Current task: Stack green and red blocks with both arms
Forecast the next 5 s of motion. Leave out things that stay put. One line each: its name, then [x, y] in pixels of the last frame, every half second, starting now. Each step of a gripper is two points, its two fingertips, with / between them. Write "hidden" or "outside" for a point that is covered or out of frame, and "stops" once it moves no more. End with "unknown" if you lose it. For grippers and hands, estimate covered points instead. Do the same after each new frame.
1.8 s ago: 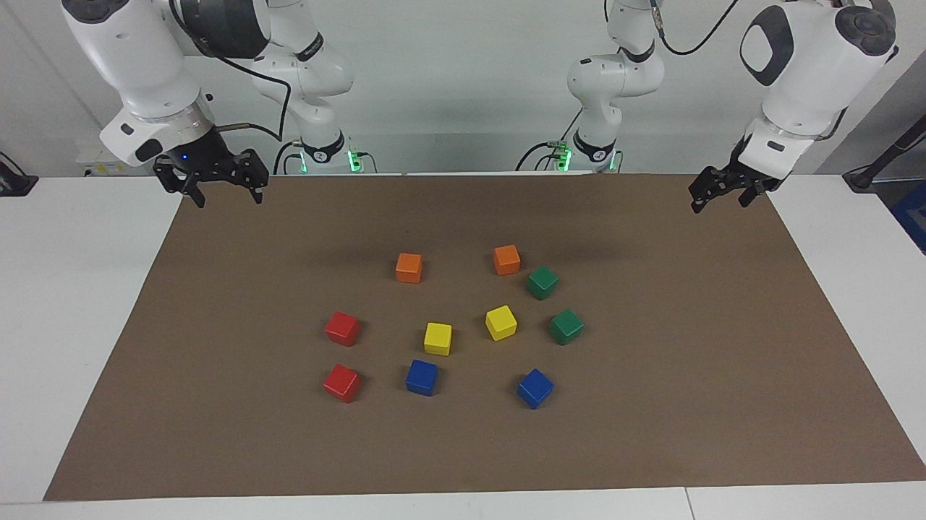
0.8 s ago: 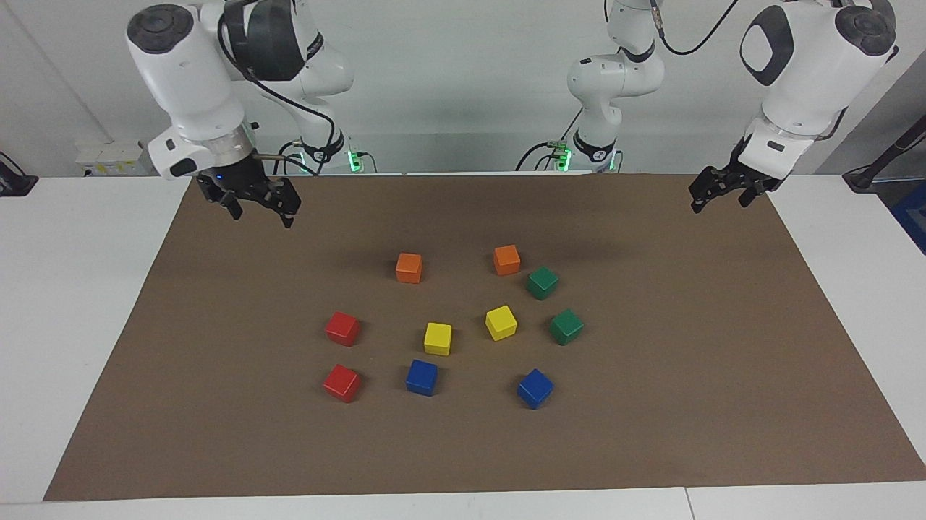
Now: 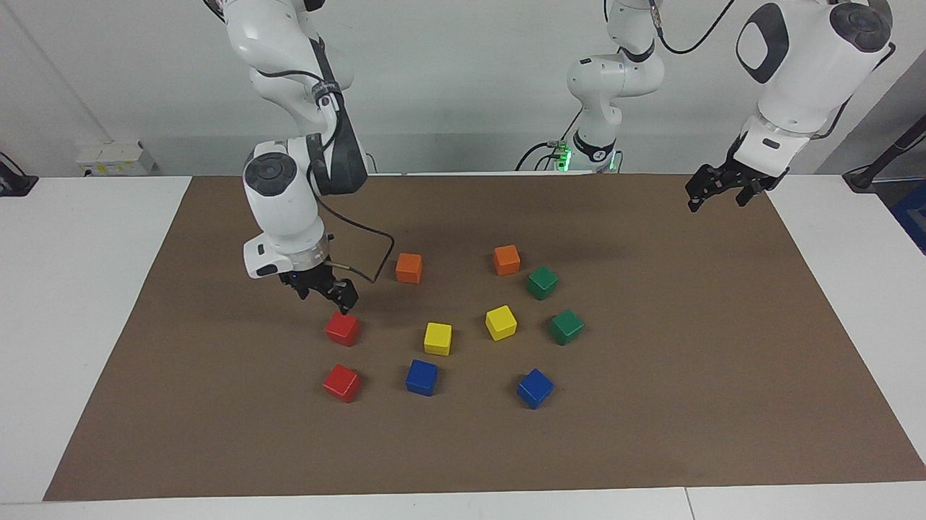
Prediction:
red block: [343, 328] [343, 328] [341, 331] [336, 329] [302, 318] [271, 318] [252, 319] stops
green block: [541, 282] [541, 282] [541, 282] [541, 284] [543, 285] [606, 292] [680, 302] [693, 311] stops
robot's left gripper: [695, 207]/[739, 201] [625, 229]/[665, 218] [556, 285]/[587, 267] [539, 294]/[566, 276] [528, 303]/[554, 286] [550, 299]/[569, 290] [673, 313]/[696, 310] [683, 324]/[706, 322] [677, 325]/[700, 323] [675, 327]/[712, 324] [633, 337]/[669, 320]
robot's right gripper: [307, 298]/[344, 313] [319, 317]/[355, 331] [323, 326]/[358, 340] [333, 331]/[353, 339] [292, 320]/[315, 323] [245, 316]/[268, 317] [244, 324]/[267, 326] [236, 324]/[274, 325] [223, 306]/[268, 307] [242, 301]/[289, 304] [295, 325]/[337, 335]

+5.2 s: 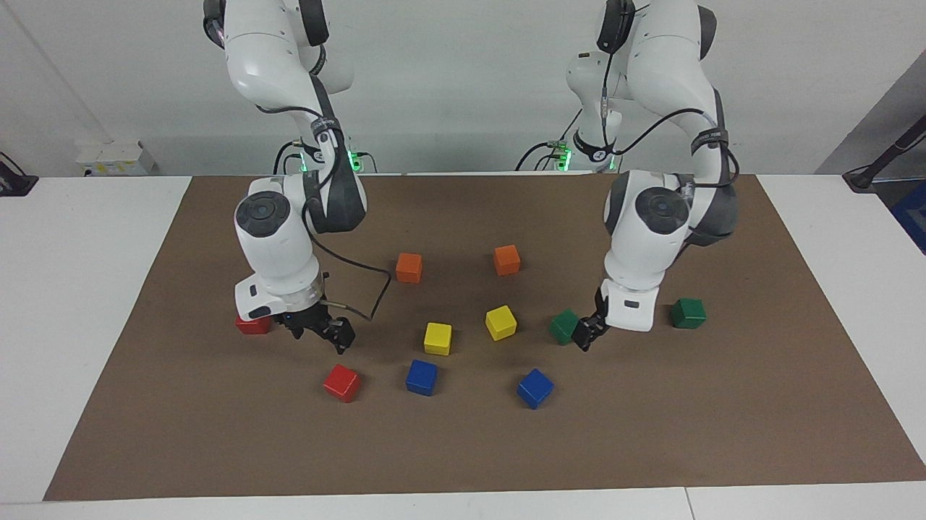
red block: [342, 381] [342, 381] [342, 382] [341, 384] [339, 382] [335, 375] [286, 335] [242, 301] stops
green block: [566, 326] [566, 326] [566, 327] [598, 320] [658, 308] [693, 306] [710, 305] stops
robot's left gripper: [588, 347]/[620, 325] [571, 351]/[601, 330] [552, 341]/[581, 321] [573, 335]/[591, 324] [670, 308]/[693, 305] [686, 305]/[710, 307] [695, 308]/[718, 310] [692, 309]/[715, 312] [690, 310]/[713, 312] [686, 308]/[725, 311] [716, 279]/[761, 283]
robot's right gripper: [300, 336]/[340, 350] [309, 349]/[347, 365] [319, 364]/[357, 380] [322, 379]/[360, 394] [329, 388]/[351, 397] [328, 385]/[350, 393] [276, 341]/[302, 343] [228, 307]/[254, 306] [233, 310]/[257, 310] [231, 311]/[256, 312] [225, 311]/[250, 312]

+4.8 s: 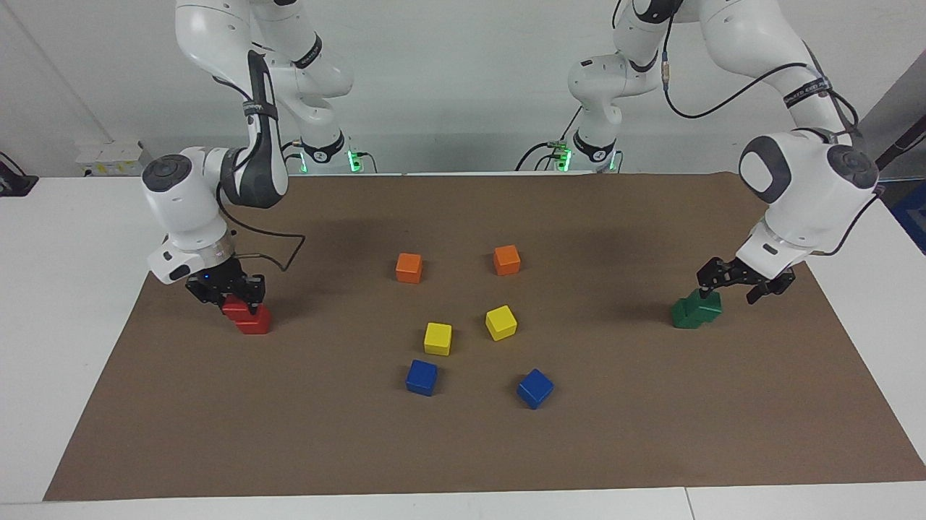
robot's left gripper: [705, 296]/[748, 300] [722, 248]/[769, 250] [716, 234]/[761, 234] [704, 215]/[749, 214] [703, 215]/[748, 214] [702, 218]/[748, 217] [701, 217]/[746, 216] [702, 211]/[747, 209] [682, 210]/[729, 209] [686, 210]/[733, 209] [693, 210]/[741, 207]
robot's right gripper: [228, 312]/[253, 312] [226, 311]/[251, 312] [226, 311]/[251, 312] [216, 308]/[258, 309] [208, 289]/[255, 289] [191, 221]/[244, 219] [191, 198]/[244, 197] stops

